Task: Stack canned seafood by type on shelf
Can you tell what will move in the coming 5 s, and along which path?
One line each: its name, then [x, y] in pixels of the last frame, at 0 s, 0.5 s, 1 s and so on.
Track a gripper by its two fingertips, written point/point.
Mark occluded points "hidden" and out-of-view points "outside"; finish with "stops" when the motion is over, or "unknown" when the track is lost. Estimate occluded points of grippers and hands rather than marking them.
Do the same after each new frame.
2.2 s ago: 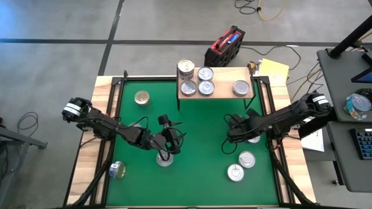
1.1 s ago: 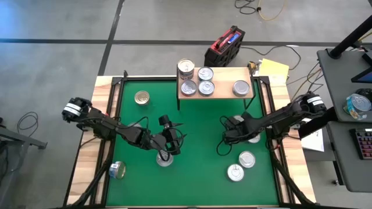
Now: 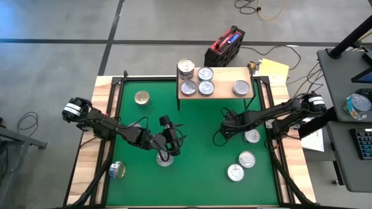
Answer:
robot's left gripper: [184, 125]/[187, 134] [184, 125]/[187, 134] [184, 126]/[187, 135] [190, 135]/[191, 143] [205, 144]/[205, 144] [215, 144]/[215, 144] [213, 142]/[213, 142] [214, 144]/[214, 144] [213, 145]/[213, 145] [211, 147]/[211, 147] [209, 147]/[209, 147]
robot's right gripper: [232, 124]/[232, 124] [224, 130]/[224, 130] [215, 143]/[215, 143] [223, 139]/[223, 139] [234, 135]/[234, 135] [231, 137]/[231, 137] [227, 137]/[228, 136] [225, 139]/[229, 133] [223, 140]/[228, 134] [219, 141]/[224, 135] [222, 142]/[226, 136]

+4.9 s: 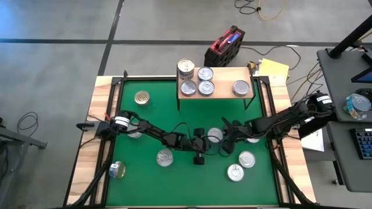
robot's left gripper: [210, 147]/[210, 147] [213, 144]/[213, 144] [211, 138]/[211, 138] [210, 140]/[210, 140] [209, 142]/[209, 142] [208, 144]/[208, 144] [209, 145]/[209, 145] [209, 145]/[209, 145] [208, 145]/[208, 145] [207, 142]/[207, 142] [193, 136]/[193, 136]
robot's right gripper: [220, 142]/[223, 136] [227, 137]/[230, 133] [224, 133]/[225, 132] [221, 136]/[224, 131] [219, 137]/[224, 131] [218, 139]/[223, 133] [217, 139]/[221, 133] [213, 143]/[217, 137] [211, 143]/[213, 140] [217, 138]/[218, 136] [215, 135]/[215, 131]

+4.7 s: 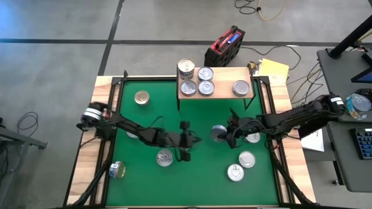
silver can with blue label: [219, 134] [212, 131] [209, 131] [208, 130] [206, 129] [205, 129] [198, 129] [196, 130] [198, 130] [199, 130] [204, 123]
robot's left gripper: [201, 140]/[201, 140] [193, 135]/[193, 135] [196, 124]/[197, 132] [202, 126]/[202, 136] [204, 129]/[204, 134] [202, 128]/[202, 133] [193, 127]/[193, 129] [193, 130]/[193, 130] [194, 131]/[194, 130] [196, 132]/[196, 132] [197, 132]/[194, 134]
robot's right gripper: [217, 136]/[218, 134] [211, 134]/[211, 131] [207, 135]/[207, 131] [205, 133]/[205, 129] [204, 134]/[204, 129] [205, 136]/[205, 126] [212, 142]/[210, 130] [206, 139]/[207, 130] [202, 138]/[201, 133] [202, 135]/[201, 133] [204, 132]/[204, 129]

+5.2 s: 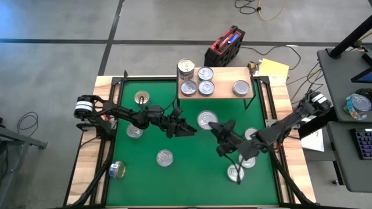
silver can with blue label: [207, 120] [215, 106] [221, 95] [222, 89] [223, 82] stops
robot's left gripper: [196, 132]/[193, 135] [192, 128]/[189, 133] [180, 117]/[182, 124] [174, 117]/[176, 125] stops
robot's right gripper: [208, 127]/[209, 124] [218, 112]/[220, 108] [218, 100]/[221, 96] [217, 87]/[219, 82] [220, 83]/[222, 78] [221, 86]/[222, 81] stops

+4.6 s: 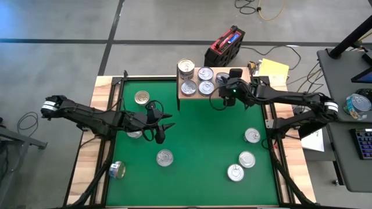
robot's right gripper: [222, 85]/[223, 80] [221, 86]/[222, 81] [221, 86]/[222, 81] [221, 87]/[222, 80] [220, 86]/[222, 77] [220, 89]/[222, 79] [221, 91]/[223, 80] [218, 96]/[221, 86] [221, 83]/[221, 83] stops

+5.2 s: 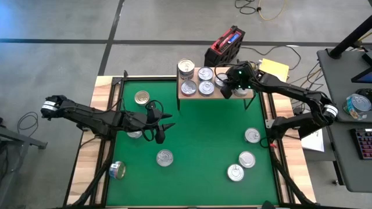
robot's right gripper: [223, 82]/[223, 82] [224, 79]/[224, 79] [224, 78]/[224, 78] [223, 77]/[223, 77] [223, 76]/[223, 76] [223, 76]/[223, 75] [223, 74]/[223, 74] [223, 73]/[223, 73] [223, 73]/[223, 73] [223, 83]/[223, 83] [223, 81]/[223, 81]

